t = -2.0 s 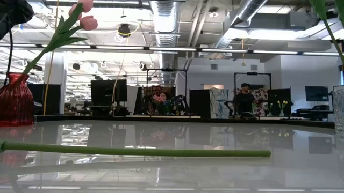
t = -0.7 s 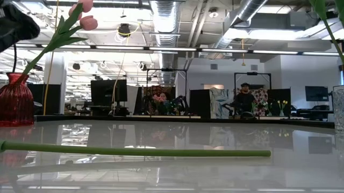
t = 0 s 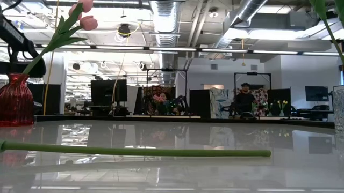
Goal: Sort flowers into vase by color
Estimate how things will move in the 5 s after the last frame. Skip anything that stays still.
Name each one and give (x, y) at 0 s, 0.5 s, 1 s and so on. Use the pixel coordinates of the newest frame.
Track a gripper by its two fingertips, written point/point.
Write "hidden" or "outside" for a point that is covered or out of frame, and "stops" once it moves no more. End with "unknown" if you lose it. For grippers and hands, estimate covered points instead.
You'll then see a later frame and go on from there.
single tulip with long green stem: (129, 152) (129, 152) (129, 152) (129, 152) (129, 152) (129, 152) (129, 152) (129, 152) (142, 156) (83, 66) hidden
robot's right gripper: outside outside outside/(114, 0) outside outside outside/(121, 56) (62, 63)/(115, 79) (78, 144)/(124, 138) (114, 161)/(114, 161) (118, 61)/(119, 61) outside

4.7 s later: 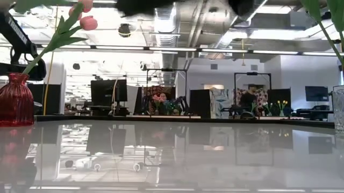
robot's right gripper: (125, 14)/(126, 14) outside outside outside outside outside outside outside outside outside outside

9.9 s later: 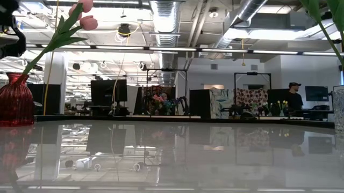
robot's left gripper: outside outside outside outside (47, 2)/outside (52, 0)/outside (54, 1)/outside (50, 9)/(42, 1) outside outside (51, 3)/outside
robot's right gripper: outside outside outside (198, 23)/(200, 26) (217, 48)/(217, 48) (233, 67)/(233, 67) (241, 63)/(241, 63) (242, 64)/(242, 64) stops

